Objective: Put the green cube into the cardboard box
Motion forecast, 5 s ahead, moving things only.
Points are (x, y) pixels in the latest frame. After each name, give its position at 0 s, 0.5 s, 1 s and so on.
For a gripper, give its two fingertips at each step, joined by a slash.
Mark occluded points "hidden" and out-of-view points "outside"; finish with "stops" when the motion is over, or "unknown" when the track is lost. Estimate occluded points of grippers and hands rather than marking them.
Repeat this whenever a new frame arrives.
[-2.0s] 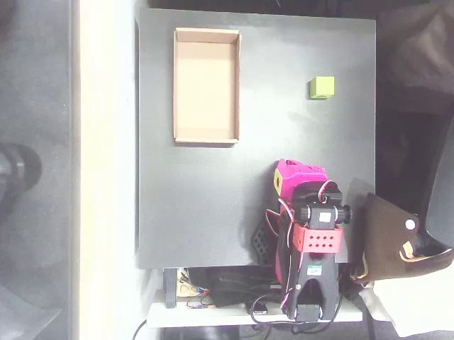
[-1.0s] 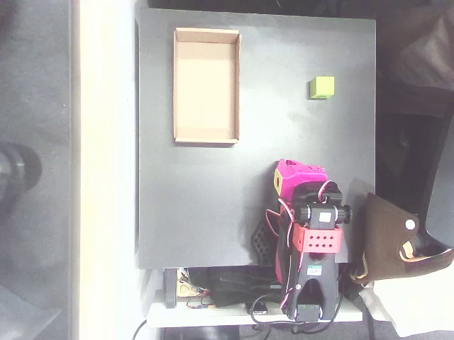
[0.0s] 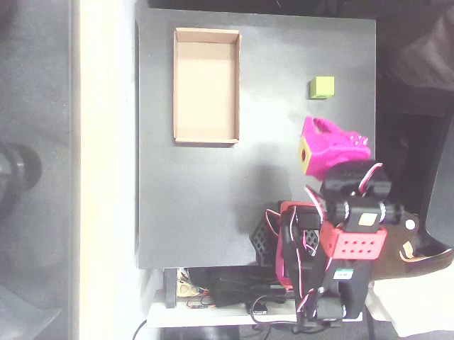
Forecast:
gripper: (312, 116)/(312, 116) (331, 65)/(331, 65) (366, 53)/(366, 53) (365, 49)/(365, 49) (352, 57)/(386, 72) (328, 60)/(369, 72) (312, 69)/(351, 79) (304, 83)/(341, 92) (301, 85)/(337, 94) (301, 85)/(337, 94) (301, 86)/(317, 90)

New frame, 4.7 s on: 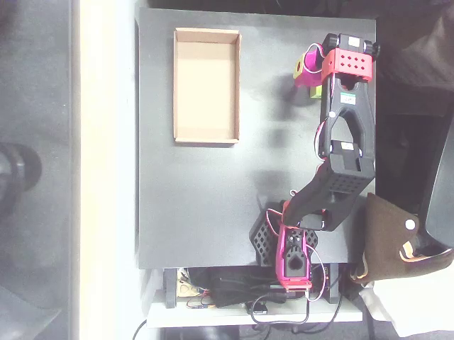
green cube: (322, 87) hidden hidden hidden (335, 34) (249, 42) hidden hidden hidden hidden hidden
gripper: (300, 86)/(333, 93) (302, 86)/(315, 90) (303, 84)/(316, 87) (321, 52)/(337, 56) (316, 28)/(334, 30) (230, 45)/(249, 39) (197, 72)/(212, 64) (201, 91)/(215, 84) (204, 100)/(217, 93) (204, 99)/(217, 92) (203, 99)/(227, 87)

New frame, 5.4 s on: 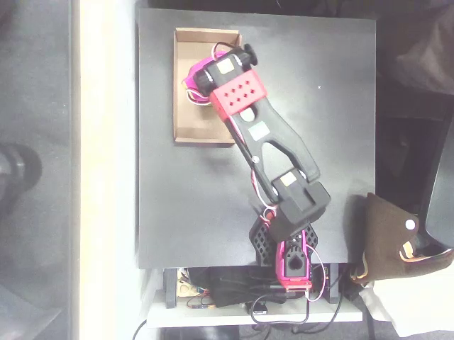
gripper: (200, 84)/(225, 71) (222, 48)/(254, 36) (296, 26)/(336, 23) (352, 27)/(394, 32) (357, 56)/(396, 61) (328, 105)/(330, 105) (300, 139)/(300, 139) (287, 156)/(288, 156) (284, 163)/(285, 163) stops

